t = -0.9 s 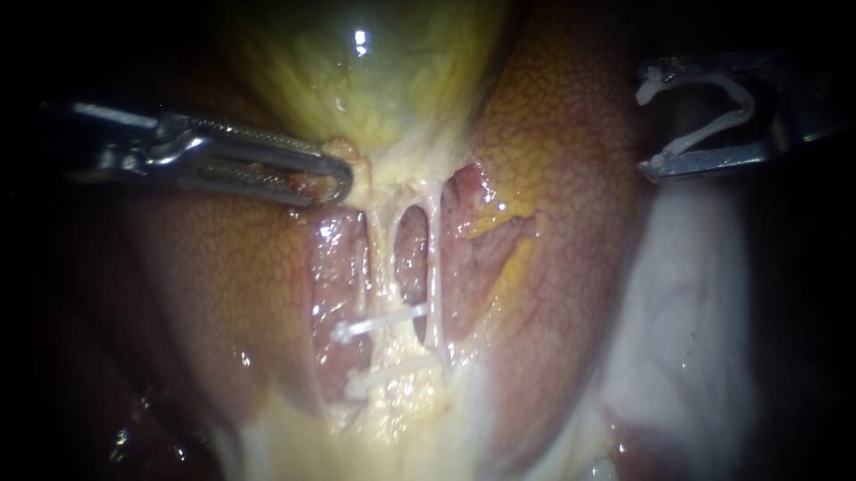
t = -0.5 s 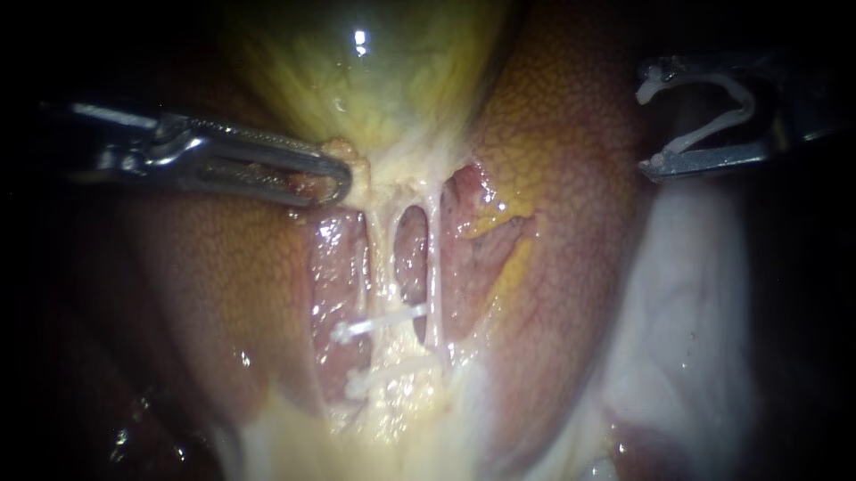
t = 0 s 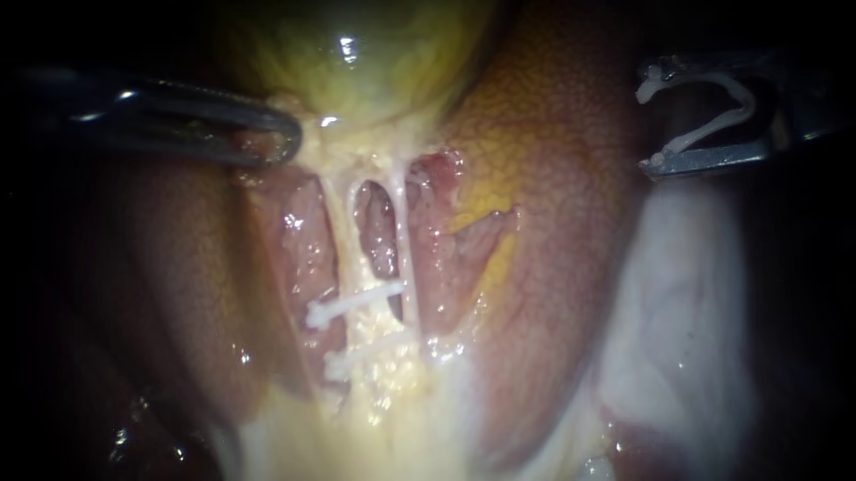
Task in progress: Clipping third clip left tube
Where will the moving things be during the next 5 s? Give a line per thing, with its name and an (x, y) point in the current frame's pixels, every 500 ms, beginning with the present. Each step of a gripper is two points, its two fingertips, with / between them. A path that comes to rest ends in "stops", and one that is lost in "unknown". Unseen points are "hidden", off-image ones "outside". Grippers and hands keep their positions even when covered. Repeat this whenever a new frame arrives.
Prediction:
white surgical clip: (698, 114) (693, 111) (642, 126) (563, 174) (495, 228) (454, 243) (429, 262) (427, 263) (409, 265) (378, 259) (354, 256)
left gripper: (301, 131)/(294, 152) (273, 112)/(266, 136) (270, 111)/(263, 135) (274, 116)/(267, 140) (277, 119)/(270, 143) (281, 123)/(275, 147) (286, 128)/(280, 152) (290, 132)/(284, 156) stops
right gripper: (638, 71)/(641, 168) (632, 69)/(634, 166) (583, 83)/(584, 180) (503, 132)/(503, 231) (437, 188)/(437, 283) (399, 206)/(395, 300) (380, 223)/(377, 317) (381, 226)/(379, 318) (360, 231)/(360, 322) (330, 229)/(327, 315) (303, 229)/(305, 312)

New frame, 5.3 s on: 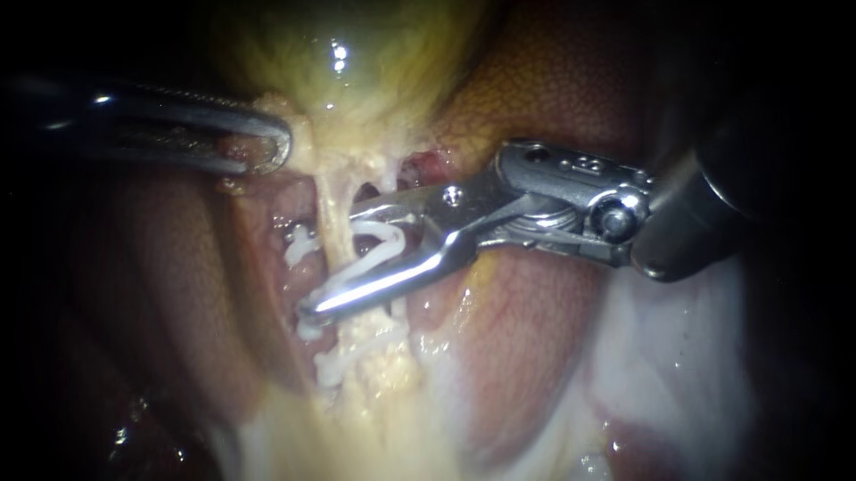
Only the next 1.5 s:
white surgical clip: (346, 257) (339, 244) (332, 232) (328, 224)
right gripper: (289, 230)/(302, 314) (279, 228)/(288, 289) (268, 226)/(273, 265) (262, 224)/(265, 250)

